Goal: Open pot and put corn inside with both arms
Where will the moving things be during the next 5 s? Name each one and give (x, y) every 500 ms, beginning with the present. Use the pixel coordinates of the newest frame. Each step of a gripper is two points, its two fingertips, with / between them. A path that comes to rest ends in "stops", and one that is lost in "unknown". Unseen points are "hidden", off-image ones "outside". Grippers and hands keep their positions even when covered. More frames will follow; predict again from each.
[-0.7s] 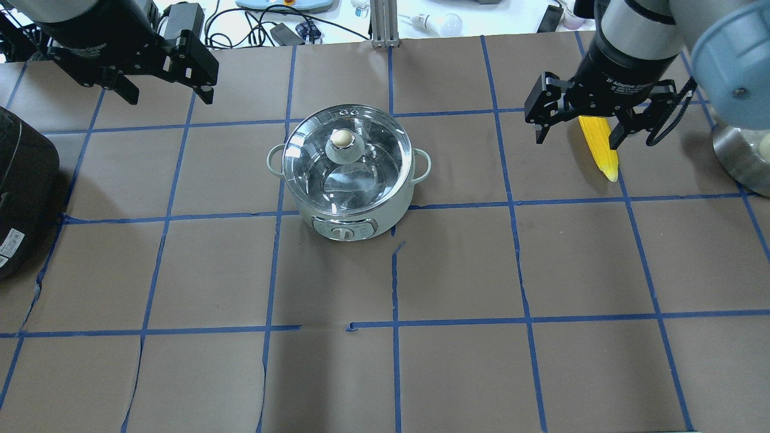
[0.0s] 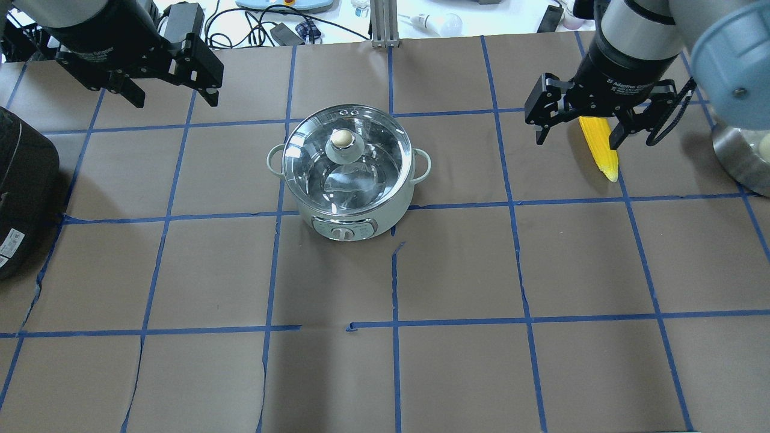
glass pot lid: (348, 159) (348, 159) (348, 159) (348, 159) (348, 159) (348, 159) (348, 159) (348, 159) (349, 158) (318, 156) (237, 151)
yellow corn cob: (599, 142) (599, 142) (599, 142) (599, 142) (599, 142) (599, 142) (599, 142) (599, 142) (599, 142) (594, 135) (583, 117)
robot's left gripper: (146, 102)/(214, 100) (148, 110)/(215, 109) (151, 111)/(218, 109) (154, 107)/(220, 104) (222, 104)/(280, 100) (298, 121)/(349, 116) (317, 132)/(365, 127) (330, 148)/(369, 144) (335, 149)/(364, 147) (333, 140)/(359, 138) (266, 114)/(293, 110)
robot's right gripper: (541, 140)/(608, 144) (541, 140)/(608, 144) (541, 140)/(608, 144) (542, 140)/(608, 144) (547, 138)/(614, 142) (577, 125)/(641, 129) (624, 116)/(679, 116) (599, 122)/(646, 120) (586, 134)/(626, 127) (579, 142)/(616, 135) (588, 138)/(608, 134)

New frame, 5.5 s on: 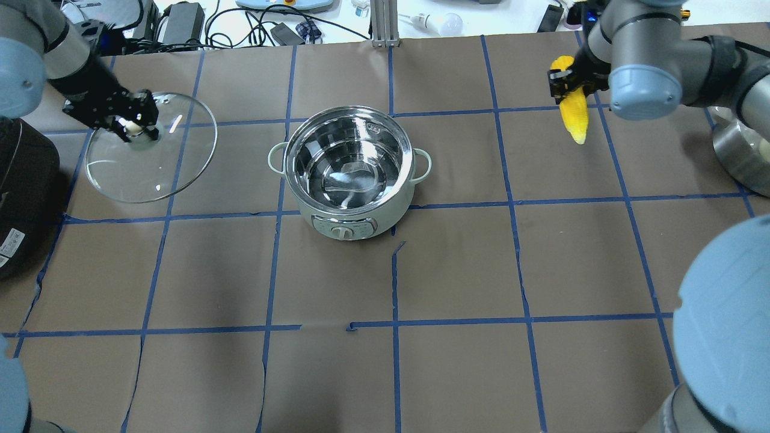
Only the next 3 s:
glass pot lid: (150, 147) (148, 191) (155, 208) stops
yellow corn cob: (570, 99) (433, 113) (362, 151) (357, 166) stops
robot's left gripper: (133, 137)/(158, 135) (130, 192)/(151, 191) (139, 202)/(159, 202) (125, 194)/(163, 193) (130, 159)/(175, 154) (164, 104)/(222, 99) (191, 80)/(256, 75)
robot's right gripper: (557, 100)/(577, 98) (415, 97)/(433, 97) (349, 140)/(370, 137) (339, 148)/(385, 137) (412, 101)/(463, 95) (501, 84)/(560, 81) (559, 82)/(624, 82)

